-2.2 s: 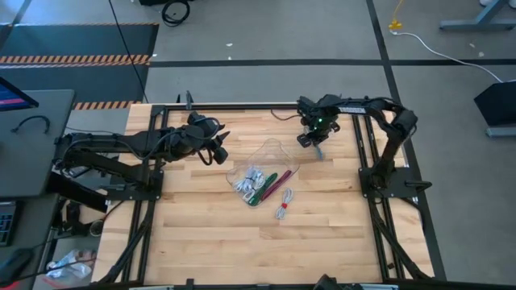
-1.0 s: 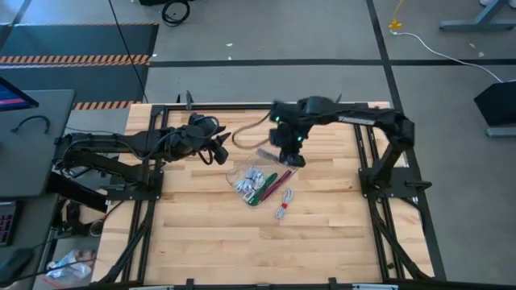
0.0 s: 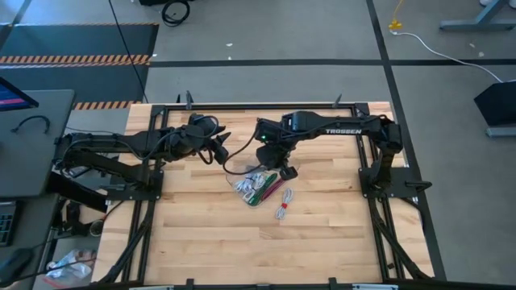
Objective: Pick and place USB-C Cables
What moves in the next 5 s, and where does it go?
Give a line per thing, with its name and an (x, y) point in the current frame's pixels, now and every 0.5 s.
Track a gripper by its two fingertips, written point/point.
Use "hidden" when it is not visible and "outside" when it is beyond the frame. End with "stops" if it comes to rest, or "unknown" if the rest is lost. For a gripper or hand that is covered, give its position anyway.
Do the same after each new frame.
gray bundled cable: (264, 168) (266, 178) (264, 187) (261, 190) (261, 192) (261, 192) (264, 190) (271, 187) (276, 183) (281, 182) (286, 180)
white cable with red tie: (284, 204) (284, 204) (284, 204) (284, 205) (284, 205) (284, 205) (284, 205) (285, 205) (284, 206) (269, 216) hidden
clear plastic container: (263, 172) (264, 173) (267, 174) (268, 174) (268, 175) (268, 175) (270, 173) (274, 169) (278, 166) (280, 168) (281, 169)
green bundled cable: (263, 188) (263, 189) (264, 190) (264, 192) (264, 192) (264, 192) (266, 190) (271, 186) (275, 182) stops
magenta bundled cable: (276, 185) (276, 186) (278, 188) (280, 189) (280, 189) (280, 189) (282, 188) (286, 184) stops
white cables with dark tie: (249, 182) (250, 182) (253, 182) (254, 182) (254, 183) (254, 183) (256, 181) (260, 177) (264, 174) stops
robot's right gripper: (268, 170)/(268, 169) (276, 177)/(275, 176) (285, 181)/(284, 181) (279, 178)/(275, 171) (298, 175)/(299, 167) (302, 193)/(309, 188) (287, 211)/(295, 210) (284, 200)/(292, 199) (287, 197)/(294, 196) (266, 204)/(267, 204) (284, 155)/(284, 154)

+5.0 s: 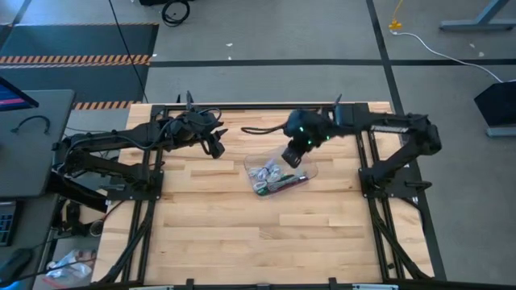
gray bundled cable: (286, 180) (287, 180) (287, 180) (287, 180) (287, 180) (287, 180) (287, 180) (287, 180) (288, 180) (272, 173) (265, 182)
white cable with red tie: hidden (285, 155) (273, 167) (269, 172) (269, 173) (272, 172) (277, 171) (278, 170) (280, 170) (271, 162) (264, 170)
clear plastic container: (281, 169) (281, 169) (281, 169) (281, 169) (281, 169) (281, 169) (281, 169) (281, 169) (281, 169) (269, 160) (261, 168)
green bundled cable: (276, 184) (276, 184) (276, 184) (276, 184) (276, 184) (276, 184) (276, 184) (276, 184) (276, 184) (260, 171) (253, 180)
magenta bundled cable: (289, 184) (289, 184) (289, 184) (289, 184) (289, 184) (289, 184) (289, 184) (289, 184) (289, 184) (271, 177) (263, 186)
white cables with dark tie: (264, 174) (264, 174) (264, 174) (264, 174) (264, 174) (264, 174) (264, 174) (265, 174) (265, 174) (256, 160) (249, 168)
robot's left gripper: (224, 124)/(228, 129) (224, 124)/(228, 129) (224, 124)/(228, 129) (224, 125)/(227, 130) (223, 125)/(227, 130) (223, 125)/(227, 130) (223, 126)/(226, 131) (220, 127)/(223, 132) (220, 127)/(224, 132) (226, 120)/(229, 125) (219, 106)/(223, 112)
robot's right gripper: (284, 155)/(284, 154) (283, 154)/(283, 153) (275, 172)/(275, 172) (265, 175)/(265, 175) (271, 173)/(271, 173) (273, 170)/(270, 164) (268, 157)/(265, 149) (277, 151)/(276, 144) (282, 153)/(281, 146) (278, 143)/(278, 142) (270, 156)/(270, 155)

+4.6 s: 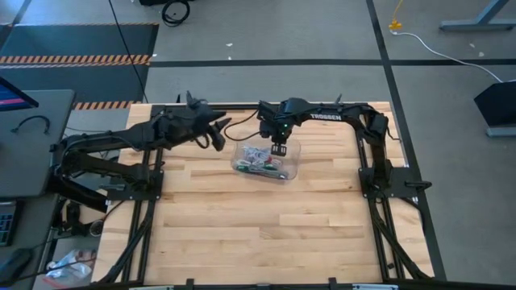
gray bundled cable: (268, 172) (264, 184) (269, 190) (268, 188) (268, 184) (268, 186) stops
white cable with red tie: (268, 160) (263, 173) (268, 179) (266, 176) (265, 172) (266, 174) stops
clear plastic container: (266, 158) (260, 171) (265, 176) (264, 173) (263, 170) (263, 172) stops
green bundled cable: (256, 168) (252, 183) (257, 189) stops
magenta bundled cable: (266, 175) (262, 189) (268, 195) (268, 193) (267, 188) (267, 191) stops
white cables with dark tie: (253, 156) (248, 171) (251, 176) stops
robot's left gripper: (228, 114)/(232, 120) (217, 107)/(221, 113) (216, 113)/(220, 119) (216, 113)/(220, 119) (216, 113)/(220, 119) (216, 113)/(220, 119) (216, 113)/(220, 119) (205, 131)/(206, 134) (185, 154)/(185, 154) (184, 160)/(184, 160) (186, 157)/(185, 158)
robot's right gripper: (276, 143)/(276, 142) (269, 157)/(269, 157) (271, 161)/(271, 161) (265, 156)/(265, 153) (265, 154)/(265, 149) (263, 144)/(263, 144) (270, 153)/(270, 153) (269, 129)/(269, 129) (331, 105)/(331, 105) (335, 132)/(335, 132) (328, 137)/(328, 137)

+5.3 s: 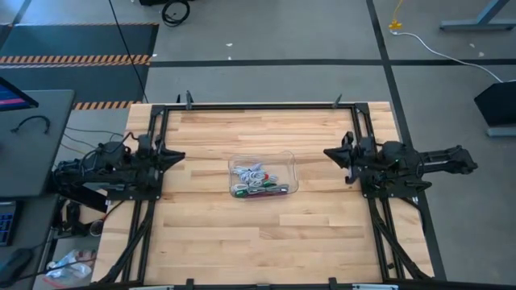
robot's left gripper: (186, 156)/(186, 157) (185, 154)/(185, 156) (185, 154)/(185, 156) (185, 154)/(185, 156) (185, 154)/(185, 156) (185, 154)/(185, 156) (187, 163)/(187, 165) (187, 162)/(187, 164) (197, 166)/(197, 168) (202, 168)/(202, 170) (201, 167)/(201, 169)
robot's right gripper: (323, 150)/(323, 150) (321, 162)/(321, 161) (322, 165)/(322, 165) (319, 172)/(319, 171) stops

